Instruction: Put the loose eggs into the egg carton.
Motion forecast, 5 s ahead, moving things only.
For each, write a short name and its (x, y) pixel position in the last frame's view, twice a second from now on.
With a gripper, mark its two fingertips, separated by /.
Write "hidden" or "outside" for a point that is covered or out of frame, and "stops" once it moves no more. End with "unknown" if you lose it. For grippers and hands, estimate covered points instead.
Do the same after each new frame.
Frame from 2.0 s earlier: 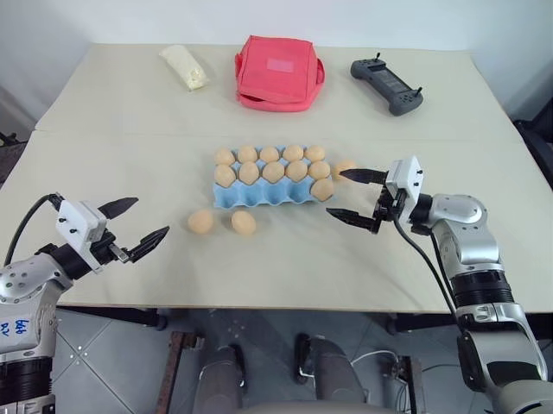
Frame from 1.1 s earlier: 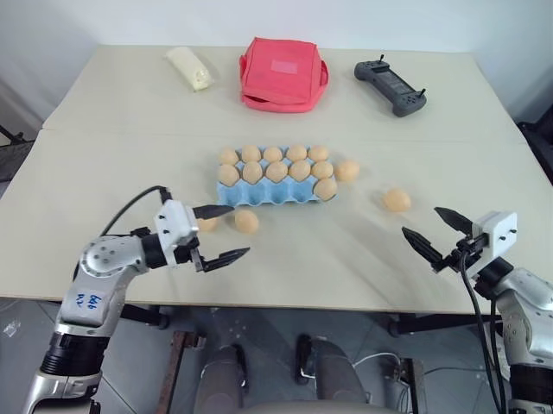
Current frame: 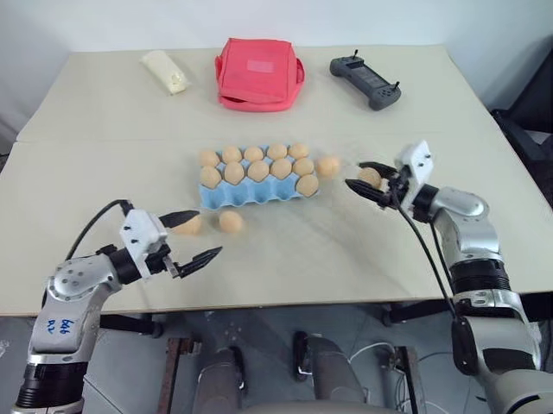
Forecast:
brown egg: (370, 179) (289, 170) (283, 187) (283, 187) (273, 187) (270, 187) (264, 190) (259, 192) stops
brown egg: (327, 166) hidden hidden (327, 165) (317, 163) (314, 164) (315, 166) (316, 167) (316, 167) (314, 171) (302, 170)
brown egg: (231, 222) (235, 222) (231, 222) (230, 222) (220, 223) stops
brown egg: (188, 223) (193, 223) (188, 223) (188, 223) (179, 226) (175, 227) stops
light blue egg carton: (258, 178) (263, 178) (258, 177) (257, 177) (248, 178) (245, 179) (239, 179) (234, 180) stops
left gripper: (200, 212)/(223, 247) (168, 211)/(197, 240) (178, 205)/(206, 236) (219, 200)/(241, 234) (198, 195)/(223, 227) (178, 202)/(207, 232) (175, 203)/(204, 233) (171, 204)/(201, 234) (169, 203)/(199, 233) (167, 203)/(198, 233) (161, 205)/(192, 233)
right gripper: (359, 164)/(345, 180) (279, 154)/(267, 173) (305, 155)/(285, 184) (385, 185)/(360, 210) (346, 143)/(324, 171) (317, 150)/(304, 181) (318, 146)/(304, 176) (320, 141)/(304, 172) (321, 149)/(303, 178) (312, 158)/(296, 184) (294, 159)/(284, 175)

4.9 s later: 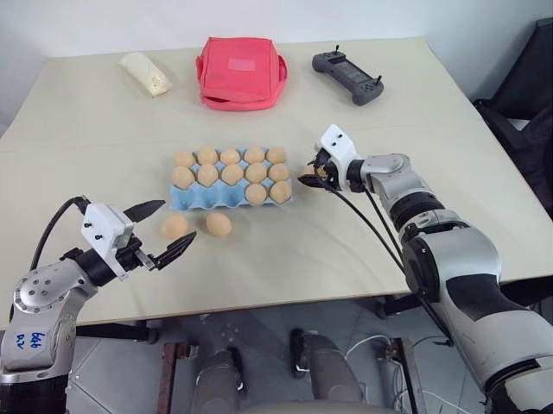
brown egg: (256, 194) (252, 195) hidden (257, 194) (257, 194) (261, 193) (263, 193) (273, 193) stops
brown egg: (314, 173) (251, 156) (230, 194) (232, 196) (232, 196) (237, 194) (239, 194) (250, 193) stops
brown egg: (219, 224) (215, 226) (218, 225) (219, 224) (219, 224) (224, 223) (229, 223) (221, 216) (219, 184) (226, 191) (230, 193)
brown egg: (175, 227) (171, 229) (175, 227) (177, 228) (175, 227) (181, 224) (180, 223) (189, 215) (195, 214) (194, 215) (190, 212)
light blue egg carton: (231, 180) (227, 182) (231, 180) (232, 180) (232, 180) (237, 180) (239, 179) (250, 178) (256, 178) stops
left gripper: (166, 202)/(196, 231) (142, 217)/(175, 242) (136, 216)/(171, 240) (139, 220)/(174, 243) (139, 239)/(171, 261) (192, 226)/(224, 244) (216, 218)/(244, 229) (212, 210)/(238, 221) (209, 177)/(235, 191) (214, 168)/(241, 189) (131, 189)/(165, 212)
right gripper: (308, 163)/(297, 179) (238, 145)/(232, 163) (211, 174)/(200, 205) (257, 167)/(251, 207) (306, 203)/(301, 241) (308, 198)/(301, 236) (305, 196)/(299, 234) (301, 189)/(292, 226) (299, 186)/(289, 224) (298, 185)/(288, 222) (291, 182)/(281, 220)

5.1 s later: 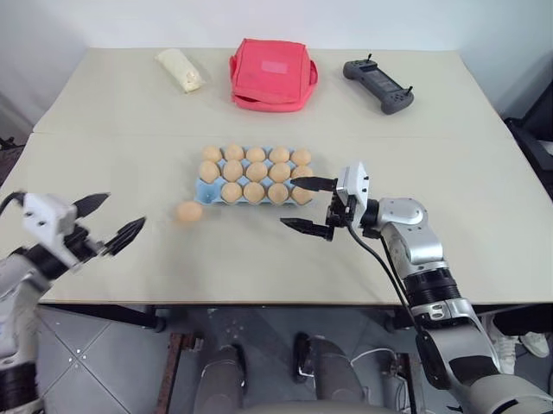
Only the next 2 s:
brown egg: (189, 211) (183, 214) (179, 216) (184, 204) (190, 187)
left gripper: (110, 194)/(145, 217) (134, 212)/(165, 235) (166, 203)/(192, 225) (185, 189)/(203, 205) (194, 173)/(208, 187)
right gripper: (289, 181)/(280, 219) (292, 183)/(284, 222) (296, 184)/(289, 225) (300, 184)/(291, 225) (302, 184)/(293, 224)

